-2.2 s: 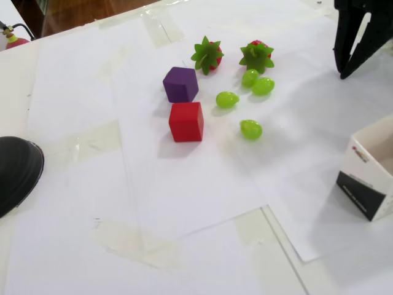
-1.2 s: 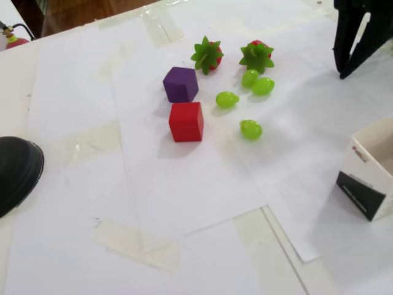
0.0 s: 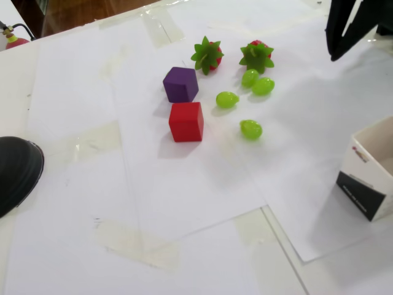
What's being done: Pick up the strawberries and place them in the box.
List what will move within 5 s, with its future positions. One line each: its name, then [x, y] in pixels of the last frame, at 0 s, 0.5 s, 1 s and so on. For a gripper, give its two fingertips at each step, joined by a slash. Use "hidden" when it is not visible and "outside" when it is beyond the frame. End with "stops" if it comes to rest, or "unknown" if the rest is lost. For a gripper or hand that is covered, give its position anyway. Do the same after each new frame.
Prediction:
red strawberry with green leaves: [257, 57] [257, 57] [257, 57] [256, 56] [255, 55] [255, 54] [260, 53] [289, 42] [324, 30] [359, 18] [392, 63]
black gripper: [331, 55]/[333, 60] [299, 49]/[312, 54] [267, 43]/[292, 47] [248, 45]/[279, 51] [233, 48]/[269, 59] [238, 54]/[270, 63] [248, 58]/[272, 66] [271, 52]/[302, 58] [297, 44]/[339, 49] [324, 36]/[375, 39] [381, 95]/[392, 99]

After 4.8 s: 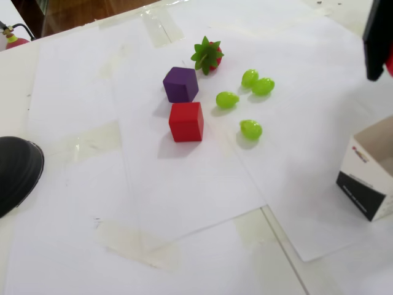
red strawberry with green leaves: [392, 63] hidden [388, 136] stops
red strawberry with green leaves: [208, 56] [208, 56] [208, 56] [208, 56] [208, 56] [208, 56] [208, 56] [208, 56] [208, 56] [210, 57] [220, 49]
black gripper: [373, 80]/[392, 83] [392, 118]/[392, 123] [366, 119]/[392, 126] [308, 65]/[385, 71] [226, 0]/[266, 2] [190, 15]/[228, 30] [185, 45]/[220, 60] [197, 50]/[228, 65] [198, 52]/[227, 67] [200, 54]/[224, 68] [210, 46]/[235, 59]

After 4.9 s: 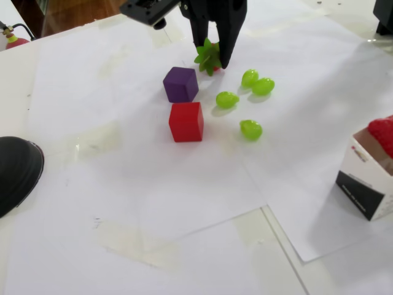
red strawberry with green leaves: [388, 136] [388, 136] [387, 140] [386, 146] [385, 152] [383, 154] [381, 152] stops
red strawberry with green leaves: [211, 57] [258, 18] [300, 30] [338, 78] [376, 126] [391, 144] [389, 142] stops
black gripper: [201, 54]/[224, 68] [247, 15]/[277, 21] [288, 30]/[317, 33] [325, 80]/[349, 83] [362, 129]/[380, 133] [359, 119]/[372, 124] [330, 69]/[337, 75] [301, 19]/[303, 25] [307, 40]/[309, 46] [314, 61]/[316, 67] [323, 64]/[325, 70]

